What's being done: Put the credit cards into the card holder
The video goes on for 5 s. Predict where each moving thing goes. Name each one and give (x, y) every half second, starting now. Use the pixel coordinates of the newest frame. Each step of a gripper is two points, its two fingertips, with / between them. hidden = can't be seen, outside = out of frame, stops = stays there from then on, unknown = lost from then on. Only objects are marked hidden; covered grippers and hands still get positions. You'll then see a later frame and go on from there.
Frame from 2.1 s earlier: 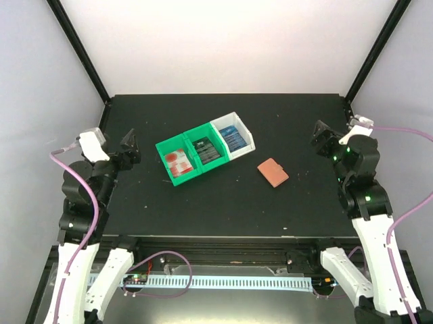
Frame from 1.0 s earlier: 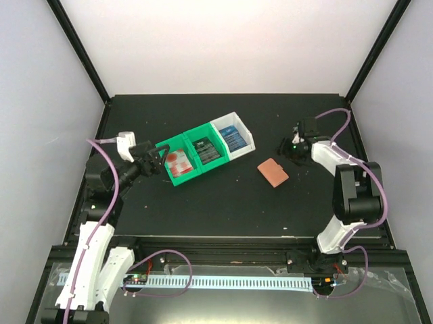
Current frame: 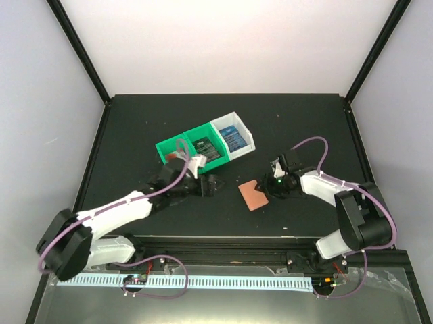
salmon leather card holder: (253, 195) (252, 195) (250, 194) (248, 192) (259, 172) (260, 181) (256, 190) (256, 190) (257, 190) (254, 190) (249, 188)
robot's left gripper: (210, 180)/(227, 183) (243, 193)/(250, 194) (243, 196)/(247, 196) (242, 195)/(247, 195) (220, 180)/(234, 179) (205, 177)/(220, 175) (212, 182)/(227, 181) (238, 184)/(249, 186) (248, 191)/(253, 192) (245, 194)/(247, 194) (243, 193)/(243, 193)
robot's right gripper: (255, 188)/(267, 193) (255, 194)/(265, 197) (249, 196)/(257, 199) (252, 193)/(253, 194) (267, 175)/(268, 175) (260, 187)/(264, 186) (249, 177)/(260, 176) (262, 187)/(272, 188) (259, 187)/(267, 189) (253, 188)/(260, 191) (245, 186)/(251, 188)

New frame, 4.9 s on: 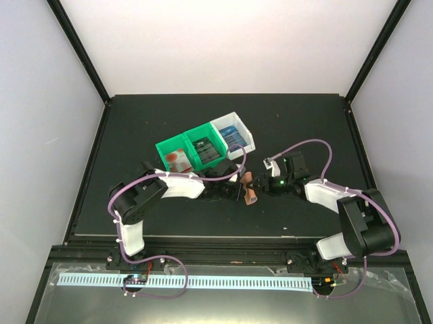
salmon leather card holder: (249, 188) (250, 188) (250, 188) (248, 182) (244, 175) (244, 176) (244, 177) (243, 176) (240, 177) (238, 181) (239, 188)
robot's left gripper: (243, 193)/(244, 194) (242, 193)/(243, 193) (241, 193)/(243, 193) (228, 181)/(243, 182) (225, 182)/(242, 182) (227, 176)/(246, 176) (221, 181)/(233, 181) (220, 181)/(233, 181) (228, 183)/(231, 182) (227, 185)/(228, 185) (229, 185)/(230, 185)
robot's right gripper: (246, 186)/(252, 188) (249, 188)/(257, 188) (255, 191)/(257, 191) (252, 186)/(253, 186) (249, 179)/(250, 179) (247, 180)/(248, 180) (249, 181)/(250, 181) (248, 180)/(249, 180) (245, 181)/(246, 181) (243, 184)/(249, 184) (236, 185)/(252, 182)

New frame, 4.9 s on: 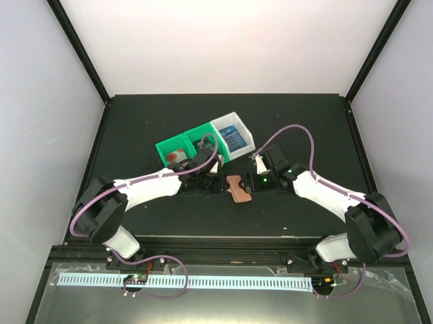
robot's left gripper: (228, 187)/(228, 187) (228, 186)/(228, 186) (227, 187)/(227, 187) (226, 187)/(226, 187) (228, 184)/(228, 184) (227, 185)/(228, 185) (227, 185)/(227, 185) (225, 187)/(225, 187) (225, 187)/(225, 187) (218, 185)/(225, 185) (206, 185)/(217, 185)
robot's right gripper: (239, 185)/(255, 183) (235, 190)/(247, 187) (249, 183)/(260, 181) (255, 177)/(269, 174) (237, 180)/(246, 177) (238, 185)/(246, 183) (246, 186)/(256, 184) (251, 177)/(261, 175) (239, 179)/(241, 178) (234, 191)/(244, 187) (232, 189)/(246, 184)

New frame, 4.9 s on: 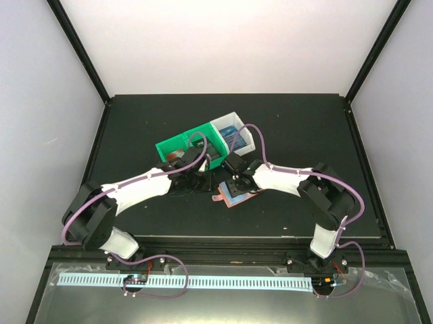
red and white credit card: (178, 162) (178, 162) (178, 162) (178, 162) (178, 162) (178, 162) (178, 162) (178, 162) (179, 165) (183, 172) (185, 175)
robot's left gripper: (208, 185)/(218, 185) (201, 186)/(211, 185) (209, 186)/(219, 185) (223, 193)/(229, 193) (220, 198)/(223, 199) (217, 187)/(221, 187) (200, 152)/(213, 156) (181, 152)/(188, 156) (181, 169)/(185, 171) (188, 176)/(193, 179) (182, 169)/(193, 175)
robot's right gripper: (232, 189)/(246, 184) (229, 184)/(244, 183) (227, 175)/(241, 175) (239, 174)/(250, 174) (246, 177)/(257, 178) (250, 162)/(261, 163) (251, 158)/(262, 159) (247, 154)/(259, 154) (236, 156)/(247, 156) (232, 157)/(242, 157) (230, 159)/(242, 159)

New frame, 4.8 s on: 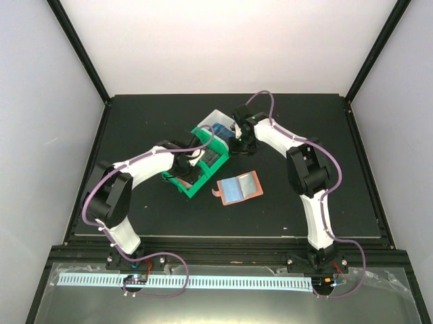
robot's left gripper: (187, 174)/(196, 179) (181, 167)/(189, 172) (176, 167)/(182, 171) (176, 168)/(179, 169) (174, 167)/(180, 170) (175, 165)/(183, 169) (178, 166)/(182, 168) (174, 165)/(177, 167) (170, 161)/(175, 163) (167, 158)/(170, 160) (166, 157)/(169, 159)
robot's right gripper: (230, 155)/(240, 155) (218, 159)/(232, 161) (215, 164)/(229, 166) (218, 165)/(231, 167) (219, 166)/(232, 167) stops

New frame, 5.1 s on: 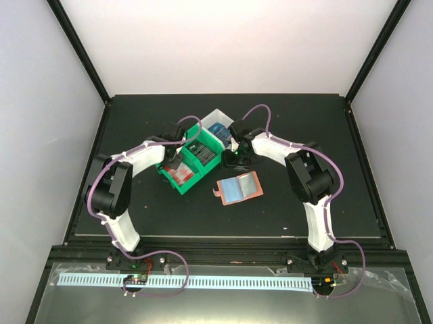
red and white credit card: (179, 171) (180, 153) (183, 138) (205, 144) (222, 143) (229, 134) (232, 128) (230, 131) (228, 134) (229, 139) (237, 150)
robot's left gripper: (167, 159)/(169, 160) (168, 152)/(168, 152) (187, 139)/(187, 139) (214, 151)/(214, 151) (217, 145)/(218, 152) (202, 134)/(218, 155) (217, 136)/(227, 133) (235, 129)/(235, 129) (230, 135)/(230, 135) (232, 139)/(232, 140) (217, 154)/(227, 159)
robot's right gripper: (221, 168)/(234, 169) (216, 145)/(232, 146) (229, 129)/(242, 134) (218, 139)/(225, 147) (219, 142)/(219, 142) (236, 125)/(236, 125) (235, 118)/(235, 118) (234, 122)/(235, 122) (234, 134)/(234, 133) (233, 137)/(233, 137) (242, 149)/(242, 149)

